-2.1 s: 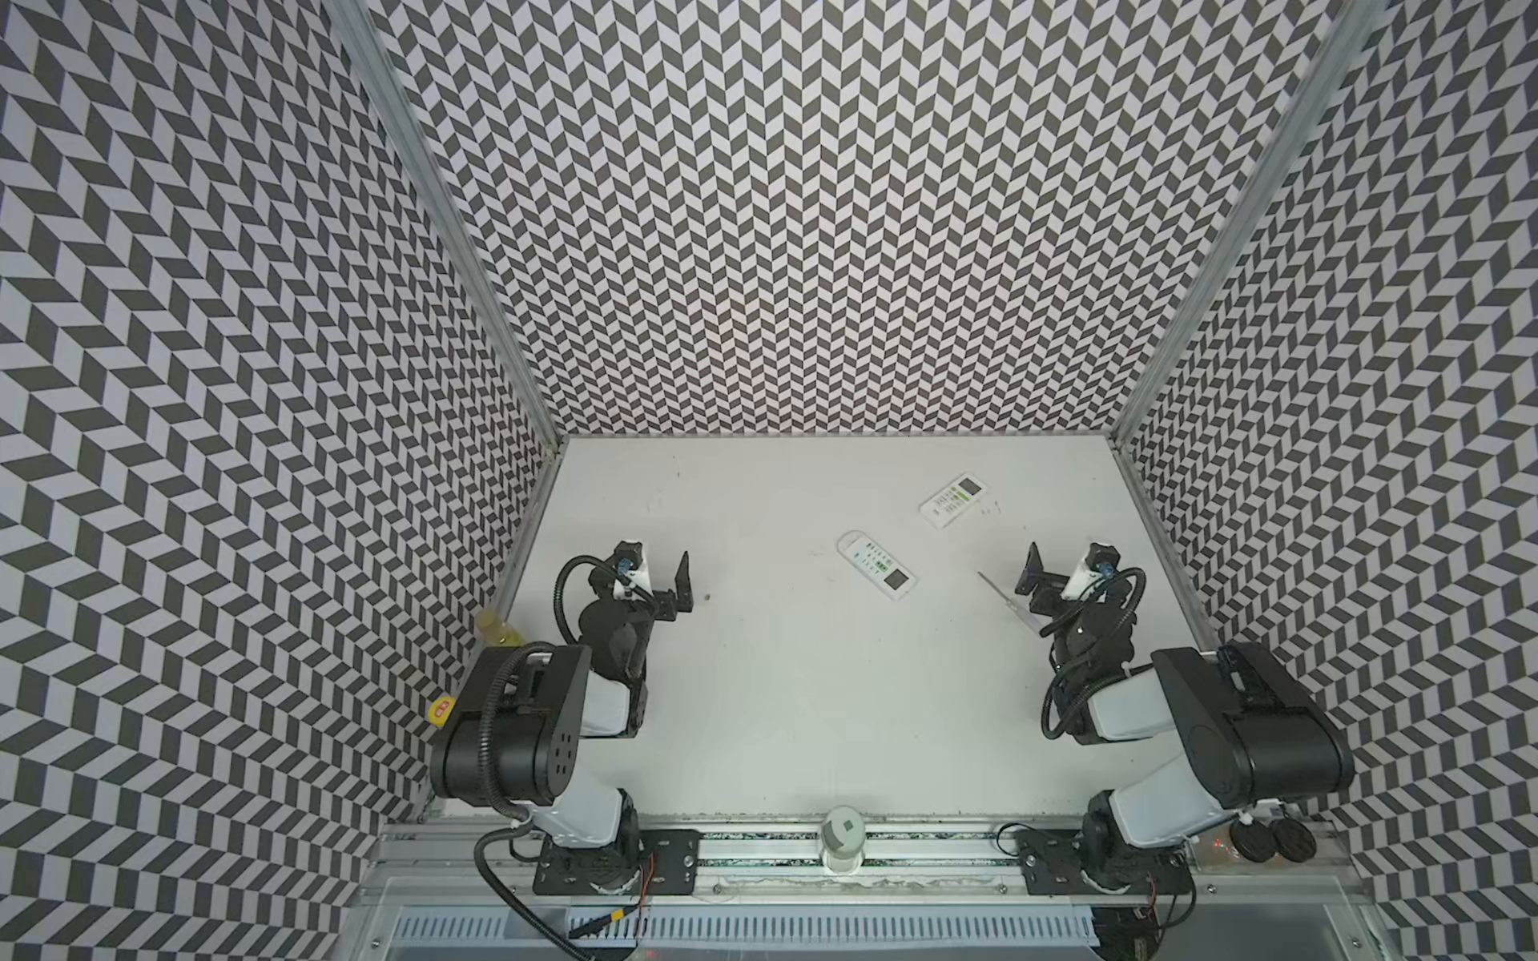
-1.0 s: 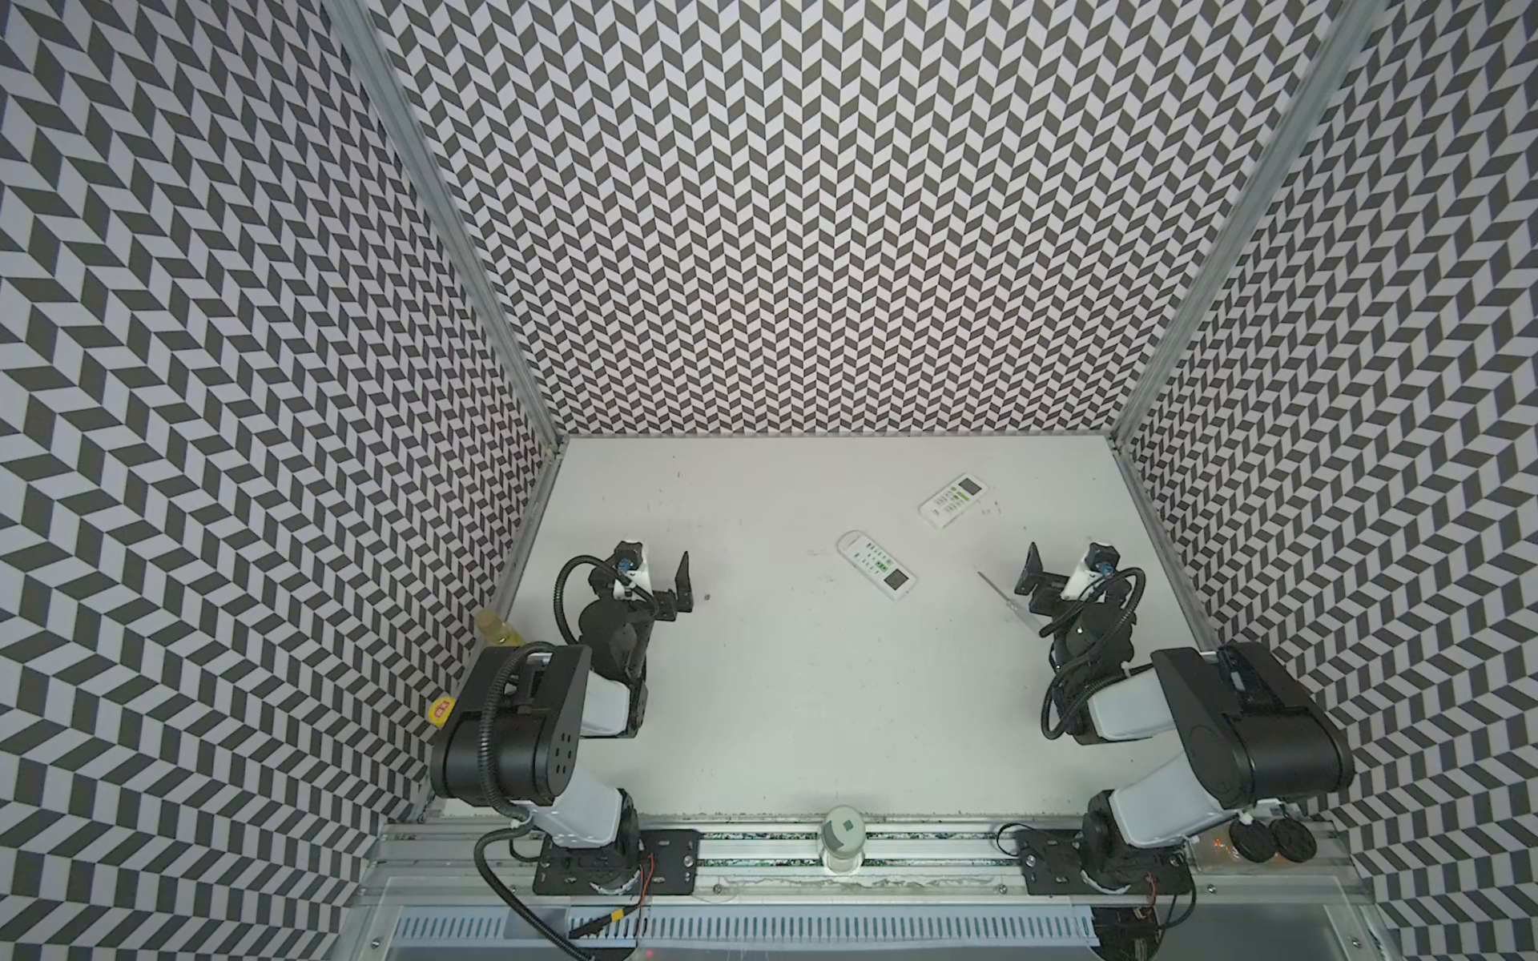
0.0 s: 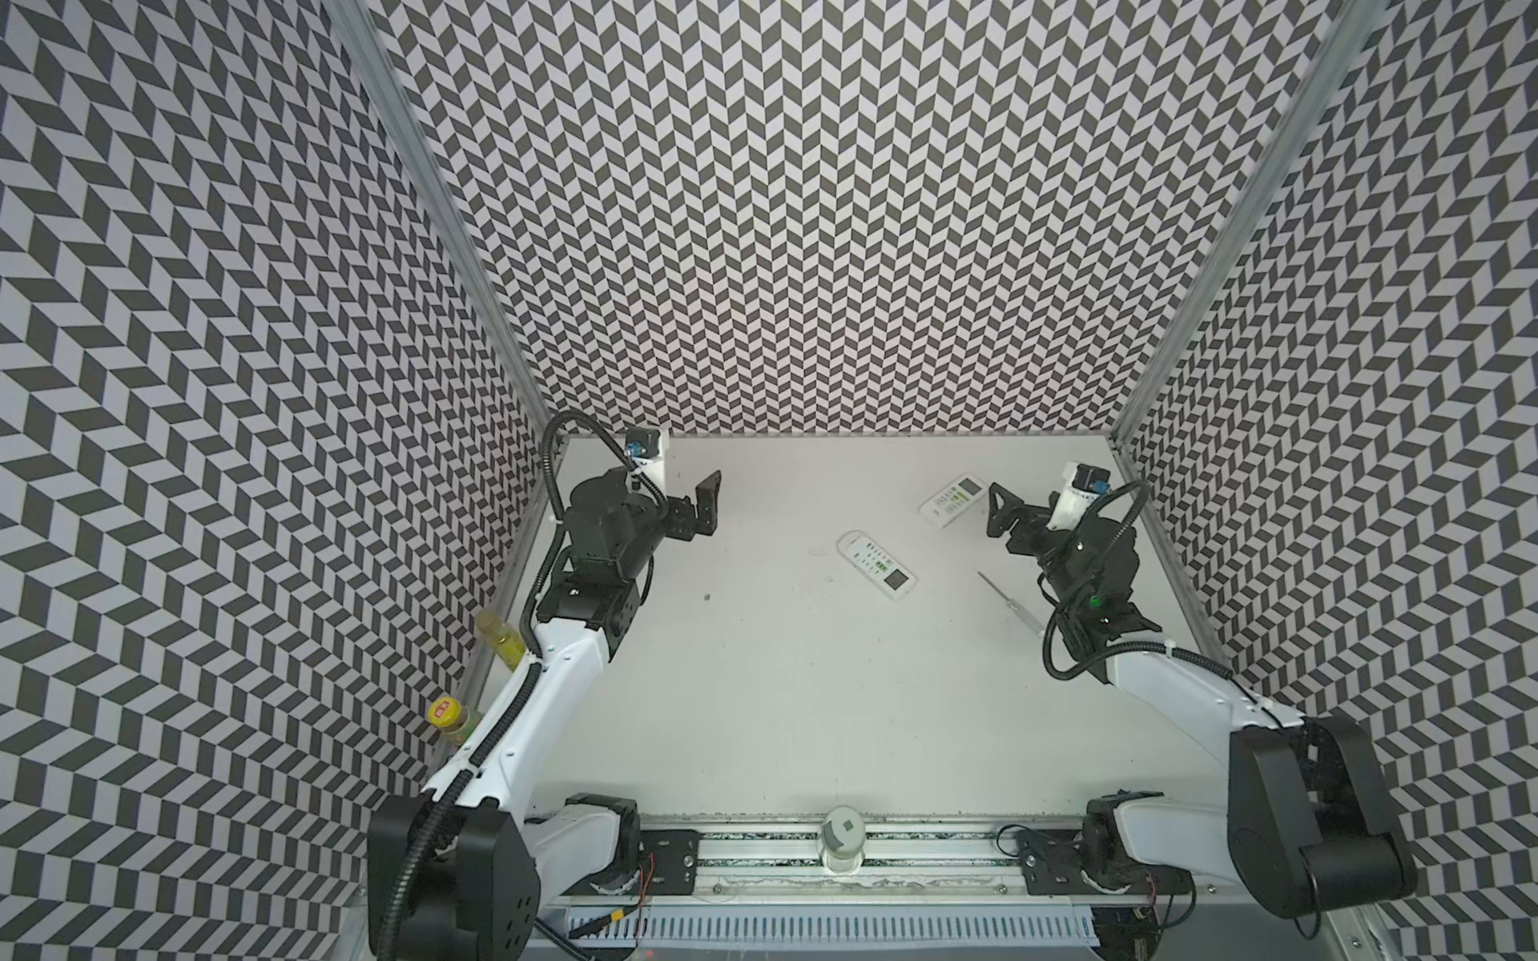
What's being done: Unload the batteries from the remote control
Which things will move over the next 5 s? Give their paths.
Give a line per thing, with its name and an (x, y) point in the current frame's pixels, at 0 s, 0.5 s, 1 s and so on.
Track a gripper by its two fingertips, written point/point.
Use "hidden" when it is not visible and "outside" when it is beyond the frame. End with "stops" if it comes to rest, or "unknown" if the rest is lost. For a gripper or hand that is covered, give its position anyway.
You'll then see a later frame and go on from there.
white remote control with green buttons: (877, 562) (877, 562) (877, 562) (859, 566) (842, 567) (836, 567) (836, 567) (836, 567) hidden hidden hidden
left gripper: (656, 471)/(719, 471) (661, 490)/(721, 496) (666, 509)/(723, 521) (666, 509)/(721, 521) (673, 507)/(727, 521) (733, 525)/(781, 542) (795, 550)/(838, 569) (824, 569)/(866, 585) (823, 574)/(866, 589) (823, 574)/(860, 587) (824, 573)/(853, 583)
right gripper: (992, 483)/(1053, 488) (932, 524)/(980, 515) (872, 565)/(908, 543) (848, 587)/(882, 561) (824, 606)/(858, 576) (874, 588)/(915, 568) (931, 567)/(980, 558) (958, 559)/(1010, 560) stops

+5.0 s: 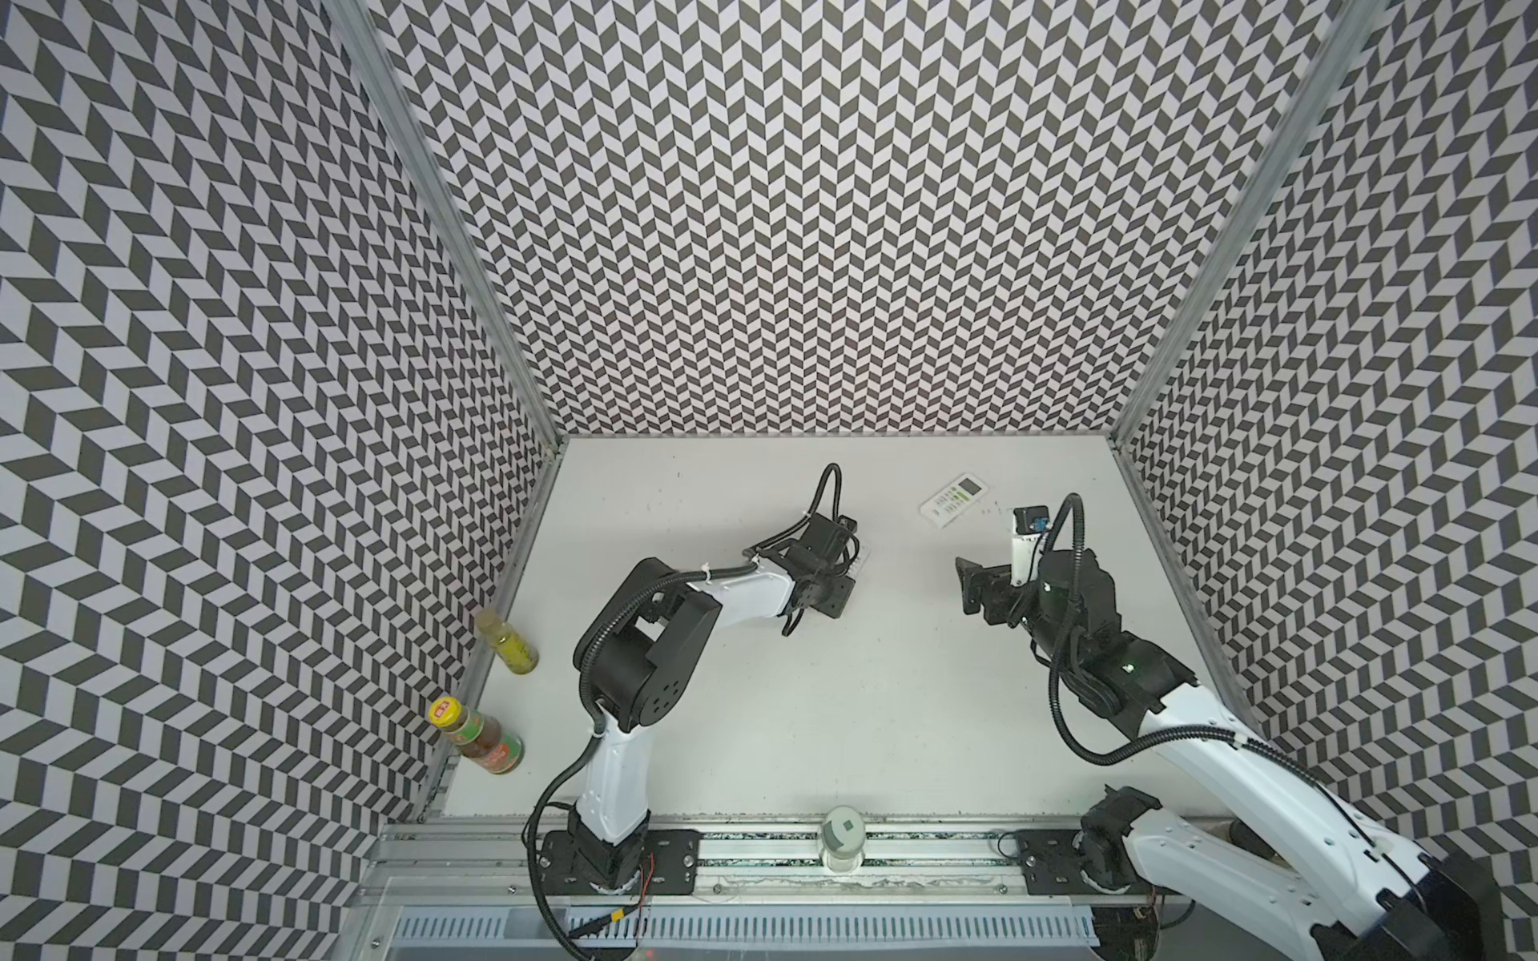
white remote control with green buttons: hidden (846, 538) (816, 540) (820, 580) (836, 608) (837, 613) (838, 617) (841, 604) (843, 592) (842, 595) (840, 604)
left gripper: (824, 574)/(853, 584) (822, 556)/(849, 568) (794, 554)/(816, 573) (795, 585)/(811, 611) (809, 611)/(823, 640) (809, 608)/(826, 645) (808, 602)/(829, 648) (796, 554)/(816, 607) (803, 552)/(807, 620) (813, 565)/(813, 621) (824, 583)/(824, 615)
right gripper: (956, 557)/(1009, 557) (954, 566)/(1009, 562) (933, 599)/(976, 568) (897, 628)/(920, 576) (883, 632)/(886, 590) (878, 630)/(878, 595) (874, 628)/(872, 599) (872, 616)/(870, 596) (867, 613)/(874, 598) (861, 620)/(872, 605) (856, 630)/(869, 613)

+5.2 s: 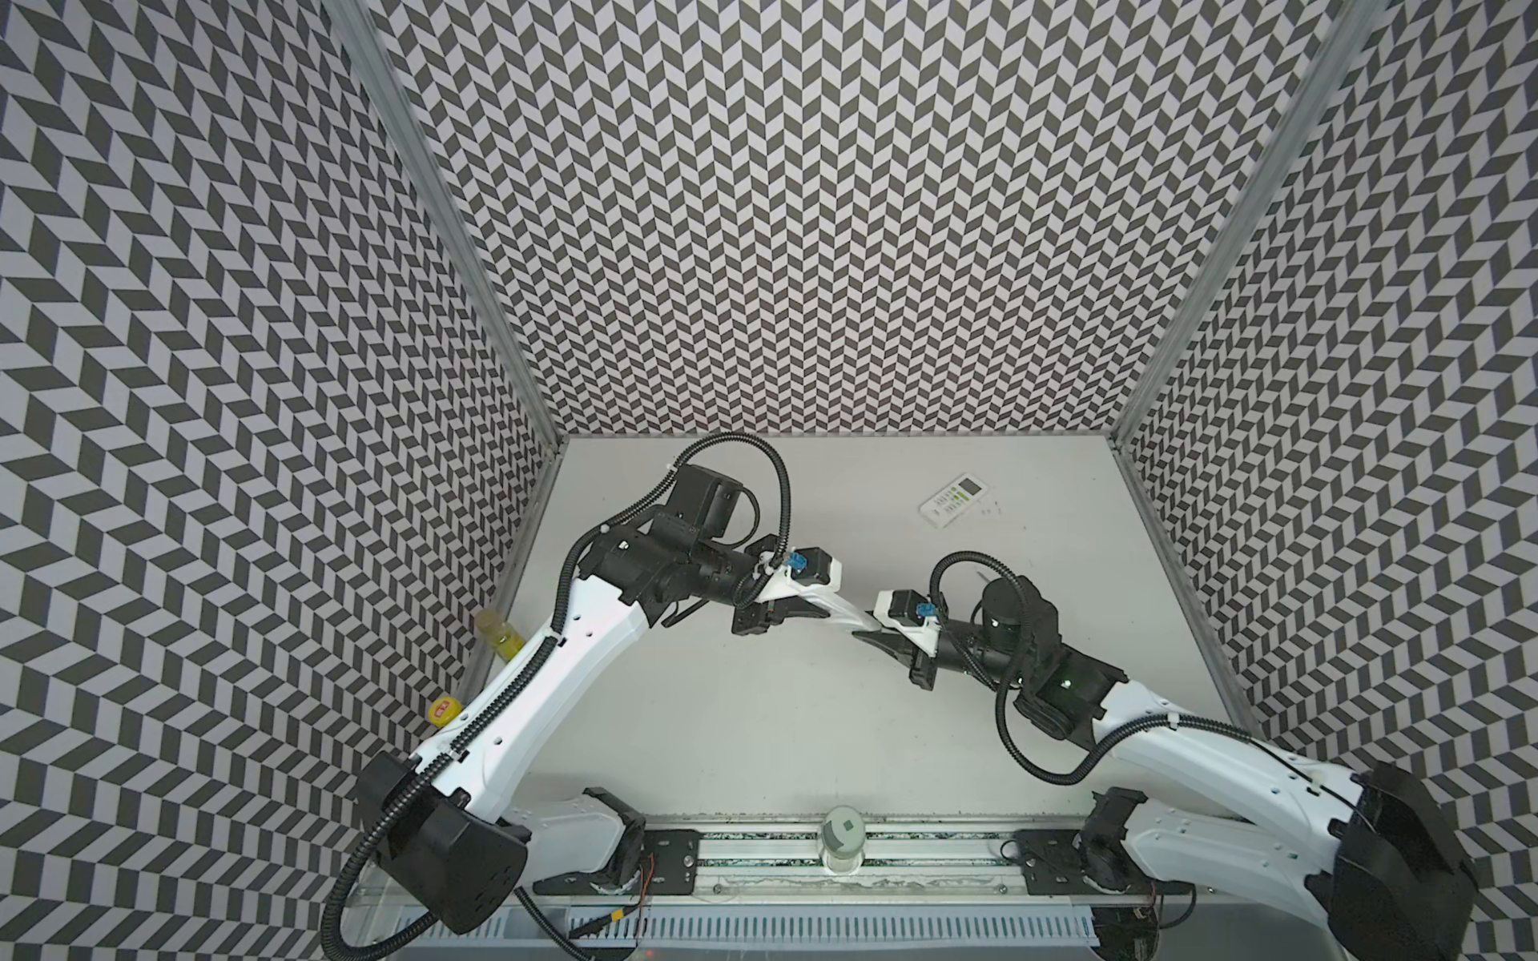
white remote control with green buttons: (839, 608) (805, 556) (798, 568) (792, 582) (794, 584) (798, 583) (797, 581) (796, 579) (794, 576) (789, 572) (782, 566)
white battery cover: (865, 622) (831, 568) (828, 579) (821, 588) (824, 587) (829, 586) (828, 584) (827, 583) (828, 581) (836, 578) (847, 574)
left gripper: (829, 591)/(829, 613) (793, 545)/(799, 563) (786, 559)/(789, 574) (784, 574)/(786, 587) (787, 577)/(787, 589) (791, 576)/(788, 588) (790, 575)/(787, 587) (789, 573)/(786, 585) (787, 571)/(785, 583) (782, 568)/(782, 580) (775, 561)/(775, 573)
right gripper: (853, 634)/(868, 617) (869, 612)/(900, 575) (853, 591)/(887, 567) (835, 582)/(851, 575) (824, 584)/(836, 579) (817, 586)/(829, 581) (816, 585)/(828, 580) (815, 584)/(827, 580) (815, 584)/(827, 578) (821, 583)/(832, 576) (837, 581)/(847, 574)

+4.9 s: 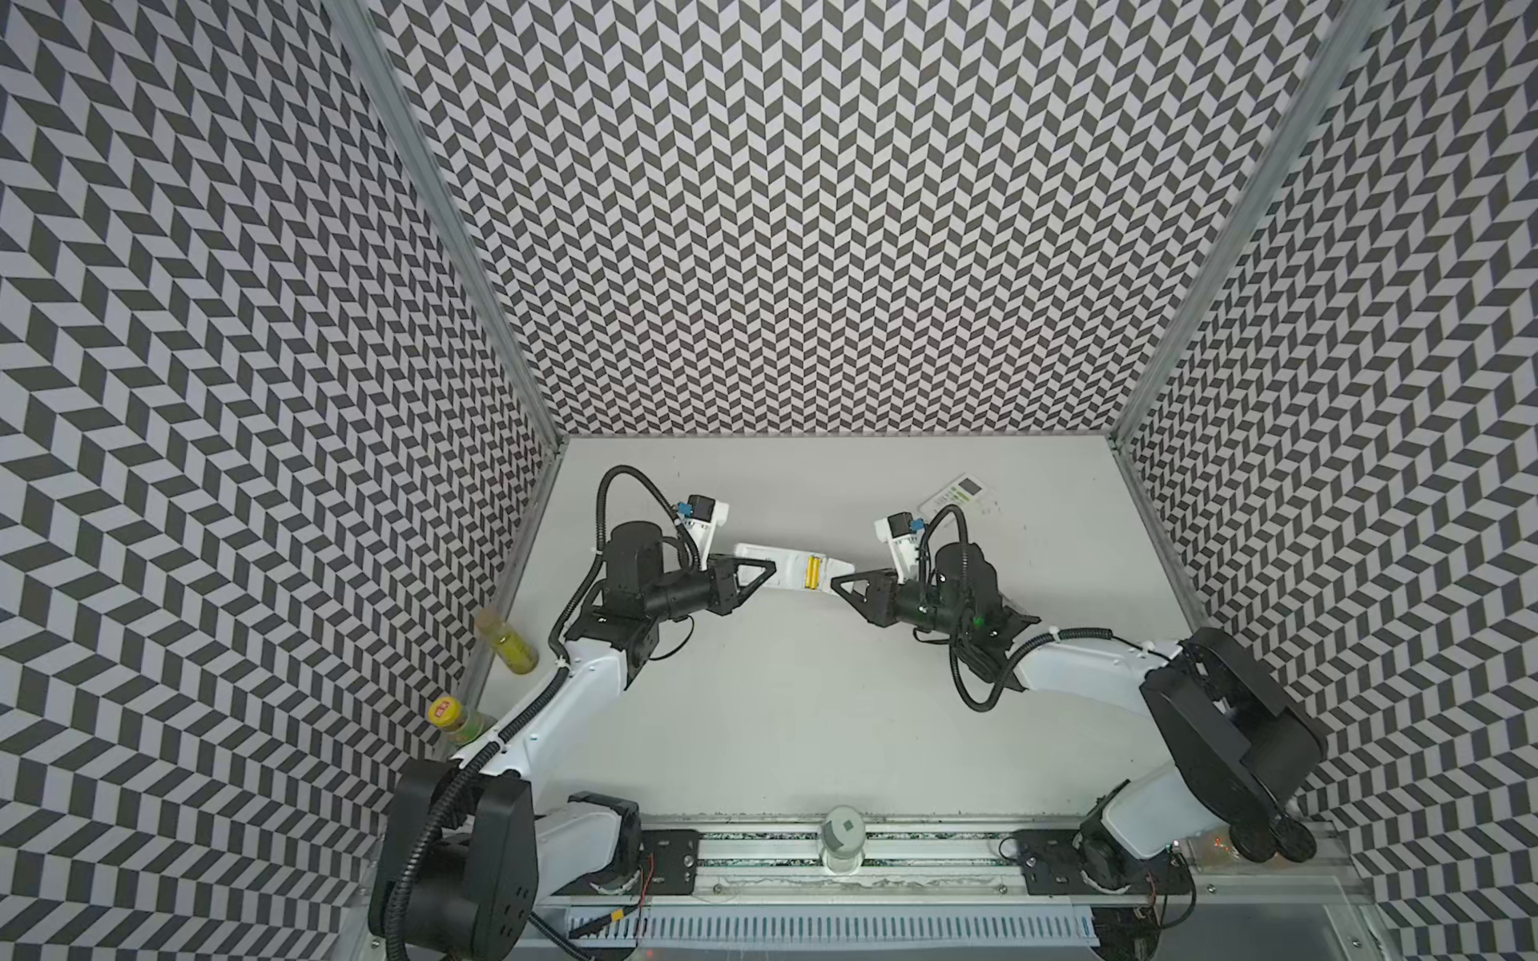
white remote control with green buttons: (783, 567) (774, 560) (774, 560) (772, 560) (785, 571) (797, 592) (800, 617) (799, 628) (796, 635) stops
white battery cover: (841, 574) (872, 572) (932, 583) (946, 607) stops
left gripper: (776, 562)/(776, 574) (771, 557)/(769, 569) (770, 557)/(769, 569) (767, 557)/(767, 569) (780, 567)/(779, 579) (794, 588)/(790, 600) (798, 613)/(793, 624) (795, 615)/(787, 630) (781, 600)/(768, 626) (752, 577)/(738, 605) (727, 550)/(714, 583)
right gripper: (831, 581)/(841, 574) (860, 579)/(870, 574) (922, 586)/(932, 581) (937, 606)/(952, 599) (956, 599)/(973, 593) (979, 595)/(998, 584) (996, 604)/(1020, 584) (1002, 609)/(1028, 590) (1003, 611)/(1027, 594) (1003, 613)/(1020, 602) (994, 610)/(1008, 605)

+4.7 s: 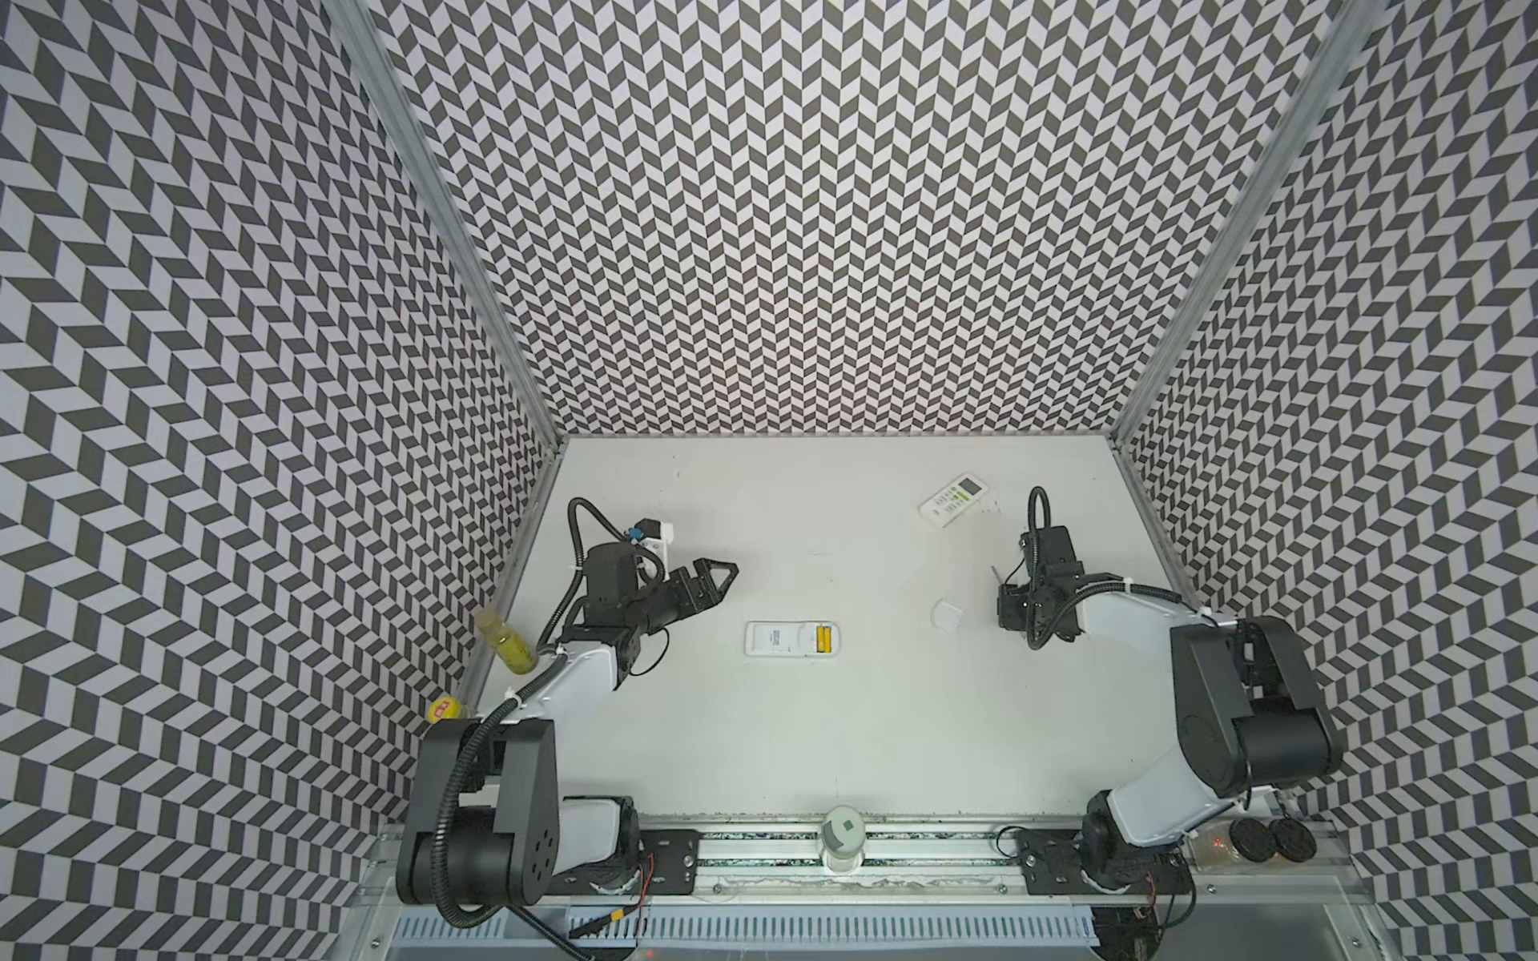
clear-handled screwdriver: (1009, 603) (995, 599) (964, 571) (912, 568) (880, 588) (854, 611) (837, 626) (834, 627) (834, 619) (824, 594) (812, 573)
left gripper: (738, 565)/(723, 593) (720, 541)/(707, 575) (720, 530)/(704, 570) (750, 538)/(721, 537) (779, 568)/(753, 551) (807, 602)/(787, 579) (827, 622)/(812, 602) (829, 619)/(824, 615) (821, 610)/(819, 607) (798, 588)/(795, 583) (784, 570)/(782, 565)
right gripper: (1002, 613)/(1016, 605) (988, 609)/(1002, 605) (958, 579)/(973, 577) (911, 583)/(926, 575) (883, 602)/(894, 591) (860, 622)/(867, 609) (845, 634)/(850, 620) (843, 636)/(850, 617) (844, 638)/(865, 598) (855, 609)/(901, 568) (852, 589)/(891, 558)

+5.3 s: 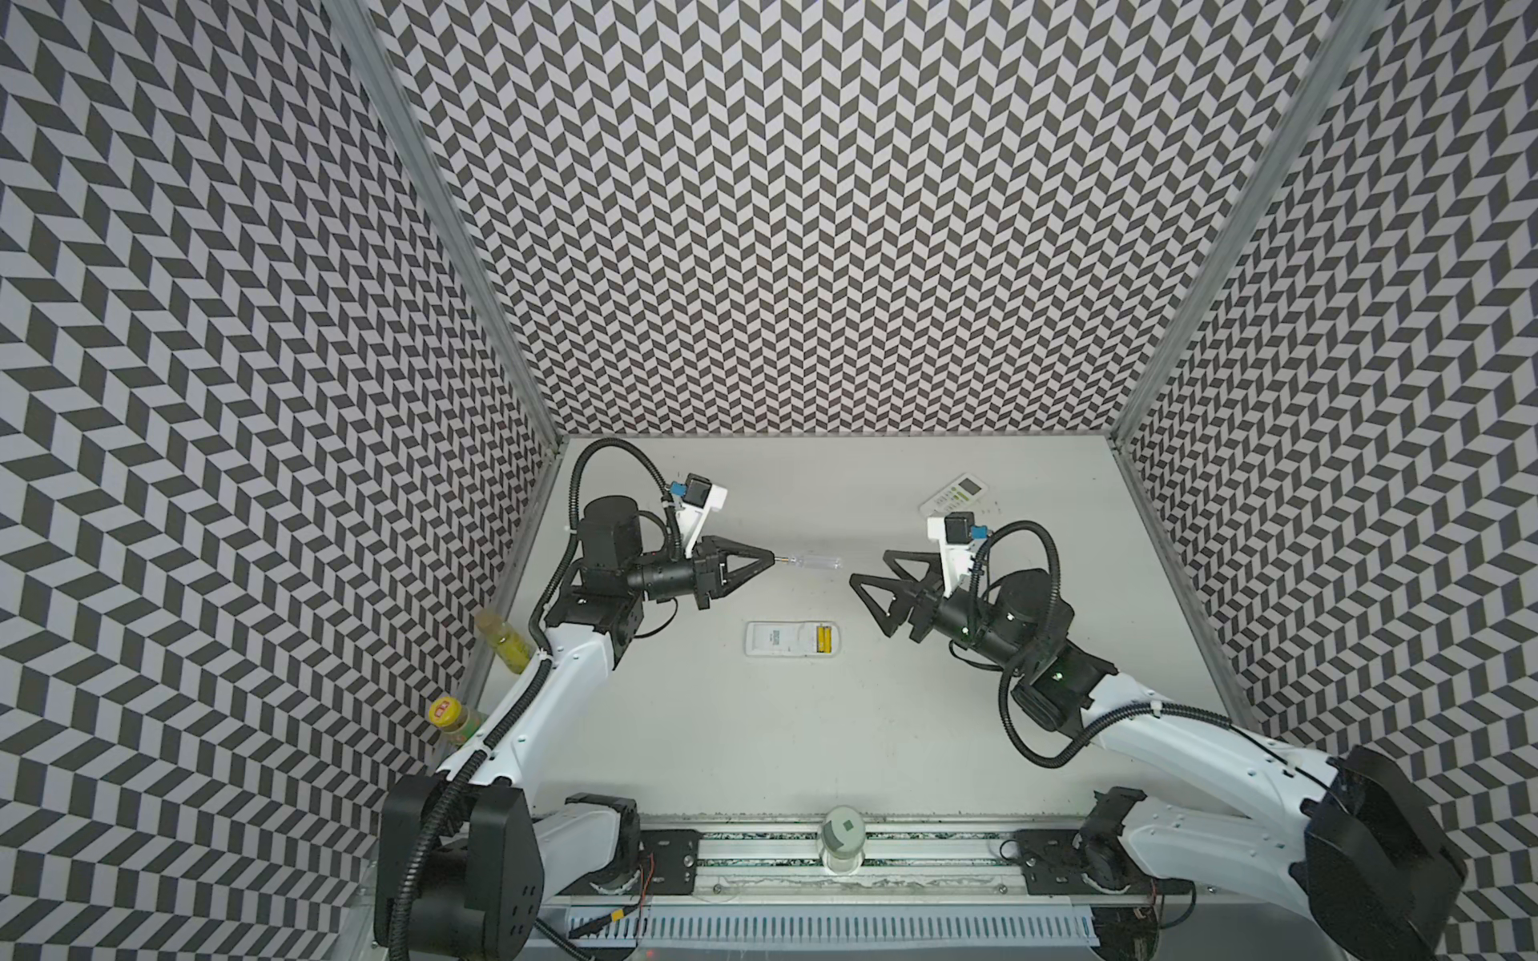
clear-handled screwdriver: (805, 560) (807, 562) (810, 565) (813, 567) (815, 567) (821, 564) (859, 551) (904, 556) (916, 571) (926, 584) (928, 584)
left gripper: (776, 560)/(774, 555) (778, 562)/(776, 557) (780, 563)/(777, 559) (782, 565)/(779, 560) (783, 569)/(781, 561) (783, 572)/(778, 554) (789, 568)/(771, 537) (809, 600)/(789, 566) (804, 634)/(791, 594) (800, 660)/(793, 619) (800, 658)/(791, 625)
right gripper: (851, 577)/(884, 553) (823, 574)/(839, 556) (812, 575)/(822, 562) (804, 575)/(811, 566) (801, 572)/(806, 565) (810, 569)/(815, 562) (868, 558)/(873, 551) (908, 565)/(918, 555) (919, 581)/(929, 570) (928, 593)/(938, 581) (930, 593)/(940, 581)

